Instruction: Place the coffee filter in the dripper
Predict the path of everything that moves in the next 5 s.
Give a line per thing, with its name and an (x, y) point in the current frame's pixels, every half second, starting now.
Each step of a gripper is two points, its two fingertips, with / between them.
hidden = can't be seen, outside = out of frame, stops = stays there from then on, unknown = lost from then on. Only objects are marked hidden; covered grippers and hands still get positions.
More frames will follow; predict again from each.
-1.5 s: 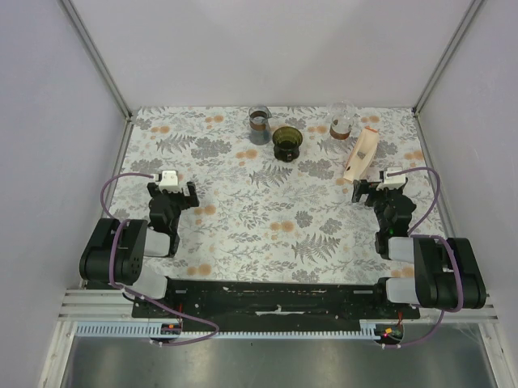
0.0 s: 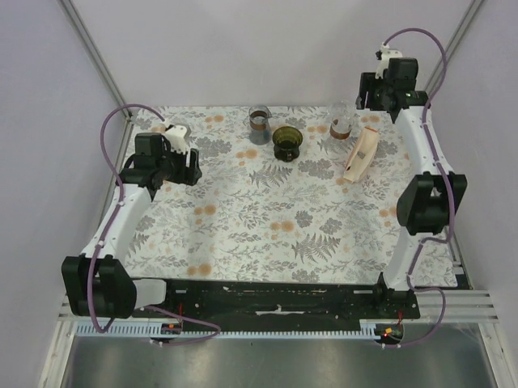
clear glass carafe with brown band: (341, 129) (338, 131) (335, 133) (303, 141) (269, 212) stops
clear cone dripper: (342, 115) (342, 115) (342, 115) hidden (342, 115) (342, 115) (342, 115) (342, 115) (342, 115) (342, 113) (328, 97)
robot's right gripper: (357, 103)/(375, 103) (346, 125)/(354, 123) (346, 125)/(346, 125) (316, 124)/(316, 124) (273, 197)/(273, 197) (269, 202)/(274, 195) (306, 115)/(328, 106) (334, 101)/(355, 101) (339, 113)/(358, 115) (349, 113)/(349, 113) (342, 86)/(342, 86)

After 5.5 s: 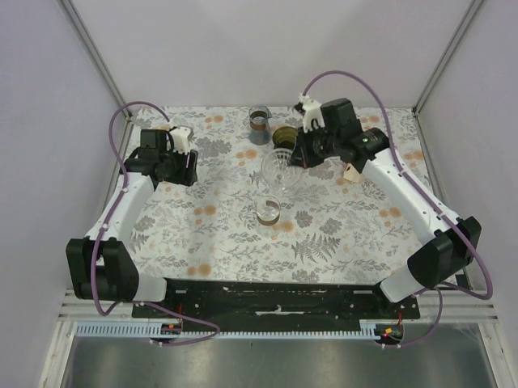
clear cone dripper: (281, 170) (266, 198) (263, 196) (264, 195) stops
white paper coffee filter: hidden hidden hidden hidden hidden hidden hidden hidden (366, 145) (314, 146) (265, 172)
robot's left gripper: (180, 174)/(196, 178) (180, 174)/(196, 178) (180, 175)/(196, 179) (180, 176)/(196, 180) (180, 176)/(196, 180) (180, 176)/(196, 181) (181, 177)/(197, 181) (182, 178)/(198, 182) (182, 173)/(198, 178) (184, 155)/(201, 162) (194, 149)/(212, 156)
robot's right gripper: (291, 162)/(291, 162) (277, 191)/(277, 191) (271, 190)/(273, 189) (269, 183)/(283, 174) (352, 146)/(364, 147) (363, 168)/(369, 170) (361, 165)/(366, 166) (366, 165)/(366, 165) (369, 150)/(369, 150) (324, 148)/(324, 148) (272, 183)/(272, 183)

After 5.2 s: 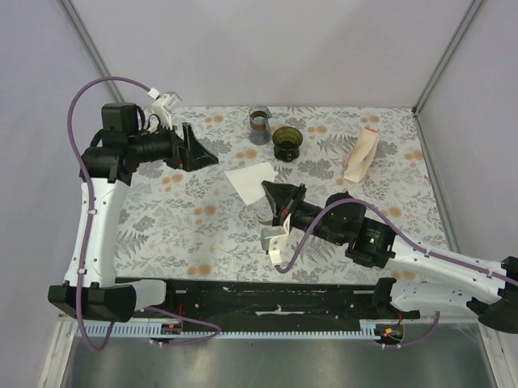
white paper coffee filter: (251, 181) (238, 175) (235, 175) (232, 175) (236, 173) (249, 171) (249, 173) (248, 173) (246, 172) stops
robot's left gripper: (201, 154)/(217, 159) (217, 169)/(225, 170) (226, 174)/(226, 174) (228, 176)/(228, 176) (225, 170)/(229, 171) (220, 160)/(228, 161) (222, 164)/(229, 163) (235, 170)/(236, 170) (231, 163)/(231, 163) (235, 165)/(235, 165) (236, 167)/(236, 167)
robot's right gripper: (262, 183)/(262, 183) (246, 183)/(246, 183) (240, 183)/(240, 183) (239, 182)/(239, 182) (245, 180)/(245, 180) (257, 178)/(257, 178) (257, 176)/(257, 176) (245, 178)/(245, 178) (271, 180)/(288, 148) (271, 179)/(277, 165) (263, 170)/(265, 163)

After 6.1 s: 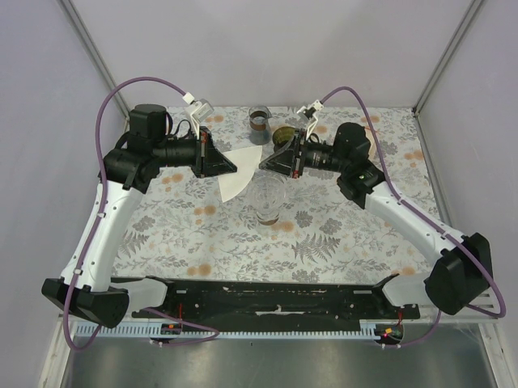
white paper coffee filter: (239, 171) (239, 175) (239, 179) (239, 182) (240, 186) (240, 189) (240, 193) (240, 197) (241, 200) (241, 204) (241, 207)
robot's left gripper: (237, 168)/(237, 168) (237, 168)/(237, 168) (236, 168)/(236, 168) (236, 169)/(236, 169) (236, 170)/(236, 170) (236, 170)/(236, 170) (239, 161)/(239, 161) (243, 158)/(243, 158) (227, 163)/(238, 181) (241, 196)/(241, 196) (242, 200)/(242, 200)
robot's right gripper: (260, 165)/(261, 164) (259, 164)/(260, 162) (259, 163)/(259, 163) (257, 165)/(257, 165) (253, 164)/(254, 162) (252, 170)/(257, 163) (254, 181)/(257, 171) (248, 170)/(248, 170) (259, 191)/(259, 191) (251, 214)/(251, 214) (267, 218)/(268, 199)

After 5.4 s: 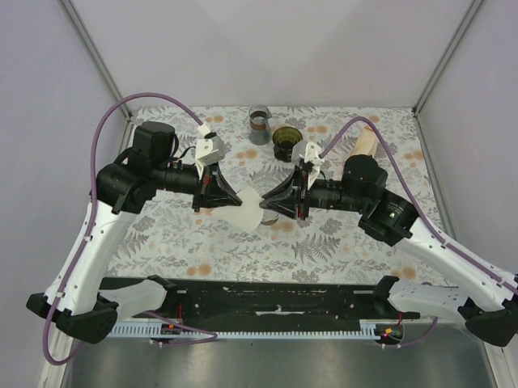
white paper coffee filter: (241, 210) (241, 207) (240, 204) (239, 201) (239, 198) (238, 195) (237, 192) (237, 189) (236, 186) (235, 186) (233, 192)
robot's left gripper: (242, 202)/(242, 202) (242, 200)/(242, 200) (243, 199)/(243, 199) (240, 192)/(240, 192) (195, 140)/(195, 140) (188, 162)/(188, 162) (197, 176)/(197, 176) (202, 187)/(202, 187) (191, 179)/(190, 190) (198, 159)/(208, 196) (224, 188)/(230, 214)
robot's right gripper: (260, 203)/(261, 198) (258, 204)/(258, 204) (250, 203)/(250, 201) (255, 211)/(260, 187) (264, 191)/(272, 172) (239, 179)/(245, 157) (214, 185)/(217, 166) (210, 180)/(210, 180) (236, 185)/(236, 185) (256, 197)/(256, 197) (255, 209)/(255, 209)

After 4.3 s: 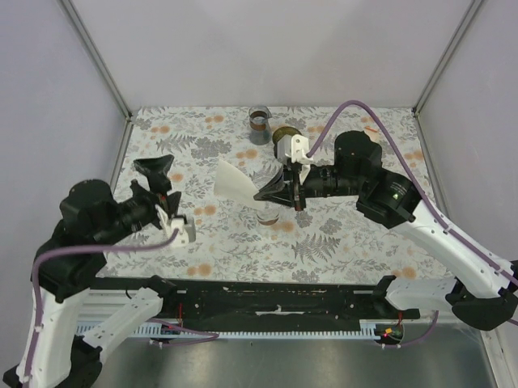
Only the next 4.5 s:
white paper coffee filter: (236, 184) (234, 190) (232, 195) (230, 201) (228, 206) (227, 211) stops
robot's left gripper: (176, 158)/(182, 190) (216, 182)/(225, 212) (234, 200)/(235, 210) (232, 209)/(232, 209) (231, 214)/(231, 214) stops
robot's right gripper: (255, 195)/(255, 195) (256, 208)/(256, 208) (246, 208)/(246, 208) (262, 219)/(261, 208) (256, 217)/(256, 208) (250, 214)/(250, 214) (248, 217)/(248, 217) (254, 230)/(251, 214) (253, 220)/(252, 209) (246, 214)/(246, 214)

